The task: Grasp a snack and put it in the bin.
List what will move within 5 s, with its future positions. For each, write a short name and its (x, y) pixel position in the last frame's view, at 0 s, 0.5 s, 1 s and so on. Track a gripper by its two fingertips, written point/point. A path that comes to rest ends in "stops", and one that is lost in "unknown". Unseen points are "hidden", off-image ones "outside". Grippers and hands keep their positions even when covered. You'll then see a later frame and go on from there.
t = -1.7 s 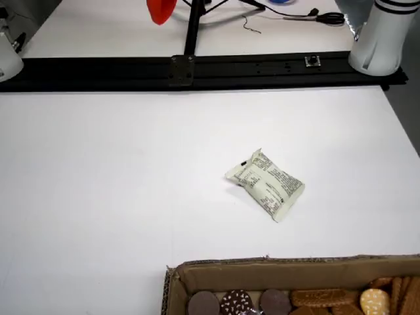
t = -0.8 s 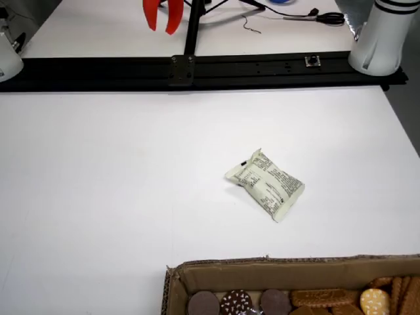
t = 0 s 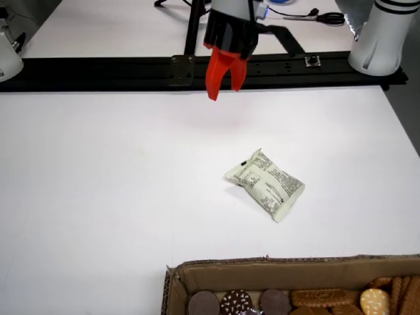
pale green snack packet: (266, 184) (266, 184) (266, 184) (266, 185) (262, 189) (256, 189) (249, 179) (237, 191) (228, 232) (243, 276) (256, 301)
red two-finger gripper: (213, 99)/(236, 90) (229, 139)/(252, 124) (243, 167)/(267, 145) (248, 182)/(270, 158) (247, 193)/(265, 170) (243, 194)/(256, 176) (238, 183)/(248, 169) (222, 194)/(233, 181) (211, 233)/(224, 217) (228, 281)/(243, 260) (248, 301)/(260, 282)

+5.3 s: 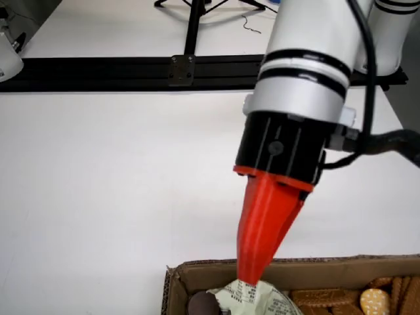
red two-finger gripper: (247, 283)/(252, 276) (220, 225)/(224, 222) (153, 123)/(158, 123) (139, 46)/(144, 46) (146, 40)/(150, 40) (152, 33)/(156, 33) (156, 31)/(159, 31) (157, 39)/(161, 39) (167, 29)/(171, 29) (172, 22)/(175, 22) (178, 24)/(181, 24)

